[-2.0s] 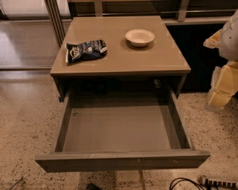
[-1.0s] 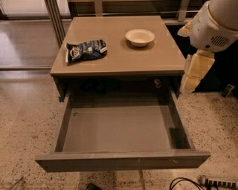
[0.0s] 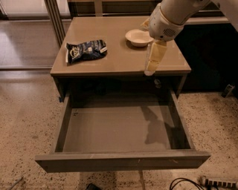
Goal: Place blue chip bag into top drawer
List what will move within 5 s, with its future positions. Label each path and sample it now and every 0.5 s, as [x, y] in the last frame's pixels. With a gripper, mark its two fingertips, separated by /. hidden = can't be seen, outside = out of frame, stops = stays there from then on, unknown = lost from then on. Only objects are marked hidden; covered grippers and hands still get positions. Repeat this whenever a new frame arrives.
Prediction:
blue chip bag: [86, 52] [86, 52] [86, 52] [86, 52] [86, 52] [86, 52] [86, 52] [86, 52] [86, 52] [89, 55] [90, 57]
robot gripper with yellow fingers: [141, 26]/[149, 74] [120, 27]/[135, 70] [97, 39]/[116, 71] [89, 29]/[106, 64] [86, 26]/[102, 62] [89, 32]/[105, 67] [88, 31]/[104, 68] [83, 35]/[102, 69] [82, 40]/[102, 70] [86, 51]/[97, 68] [89, 56]/[96, 66]

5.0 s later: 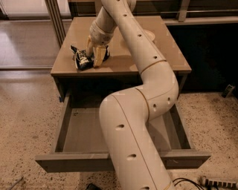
blue chip bag: [90, 57] [90, 57] [88, 52] [91, 46] [96, 39] [103, 43] [110, 46] [106, 50] [101, 64] [97, 78] [95, 96]
robot gripper with yellow fingers: [89, 56]/[96, 66] [88, 56]/[94, 64] [85, 49]/[89, 54] [87, 40]/[91, 47] [92, 33]/[97, 40] [101, 35]/[105, 44] [110, 38]/[114, 49] [106, 42]/[110, 53] [102, 55]/[105, 66] [98, 71]/[101, 81] [94, 89]/[99, 100]

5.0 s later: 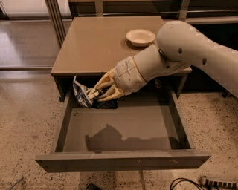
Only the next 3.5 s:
blue chip bag: [95, 96] [99, 103] [104, 110] [108, 118] [113, 123] [116, 125] stops
robot gripper with yellow fingers: [94, 89]/[99, 100] [98, 97]/[102, 106] [102, 105]/[106, 113] [106, 113]/[110, 121] [110, 119]/[113, 126] [115, 123]/[118, 130] [116, 124]/[120, 131] [116, 124]/[120, 131]

